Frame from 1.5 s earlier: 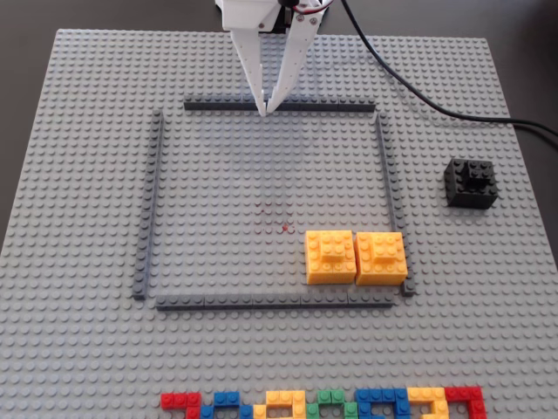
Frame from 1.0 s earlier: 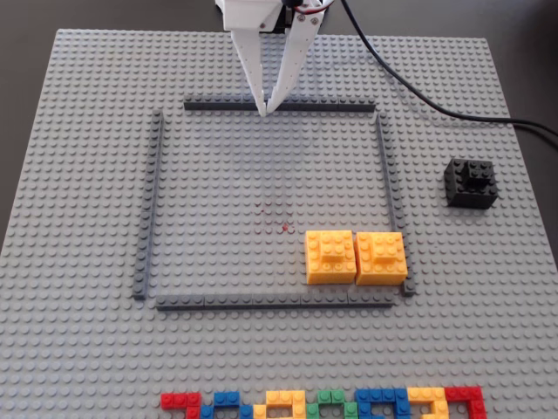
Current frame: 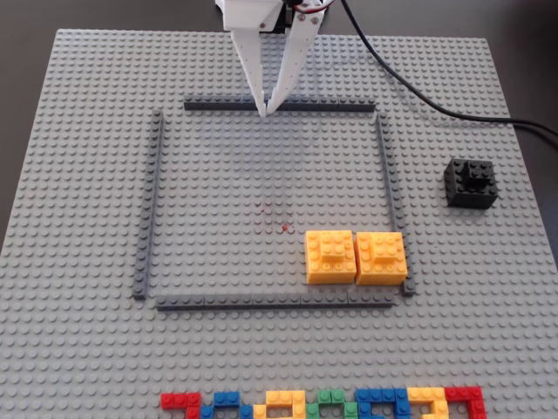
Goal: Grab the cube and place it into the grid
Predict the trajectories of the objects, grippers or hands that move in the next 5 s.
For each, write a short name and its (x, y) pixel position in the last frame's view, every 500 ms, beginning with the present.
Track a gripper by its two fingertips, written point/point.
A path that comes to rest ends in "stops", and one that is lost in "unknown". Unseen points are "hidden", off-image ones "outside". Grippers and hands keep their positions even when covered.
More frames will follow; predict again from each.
white robot gripper: (263, 115)/(269, 113) (295, 99)/(301, 96) (327, 82)/(334, 79) (369, 77)/(377, 74) (428, 89)/(435, 86) (475, 106)/(487, 104) (480, 146)/(513, 148) (463, 168)/(517, 171) (463, 172)/(508, 175) (464, 176)/(500, 178) (464, 179)/(493, 181)

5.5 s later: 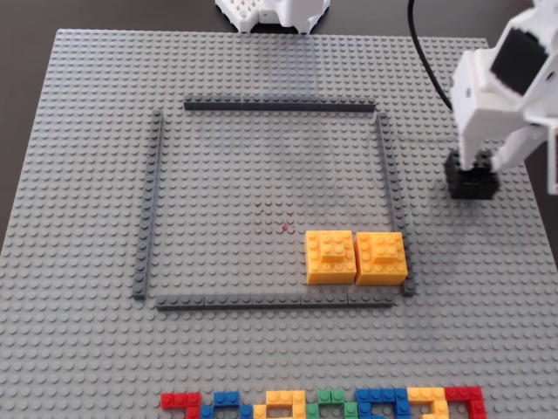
black brick cube: (472, 175) (480, 147) (399, 142) (297, 187) (285, 213) (273, 240) (271, 247) (282, 250) stops
white robot gripper: (466, 168)/(495, 169) (472, 137)/(505, 136) (382, 127)/(418, 128) (282, 171)/(317, 175) (269, 200)/(304, 204) (256, 228)/(291, 231) (256, 235)/(289, 238) (268, 239)/(301, 242) (269, 239)/(303, 242) (267, 239)/(306, 241) (262, 238)/(312, 240)

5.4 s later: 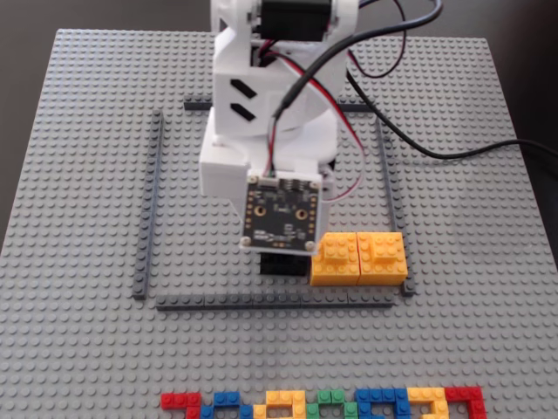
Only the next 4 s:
white robot gripper: (258, 237)/(316, 239) (256, 215)/(317, 216) (294, 107)/(347, 108) outside outside (270, 35)/(275, 33) (271, 65)/(276, 63) (272, 95)/(277, 92) (272, 119)/(278, 116)

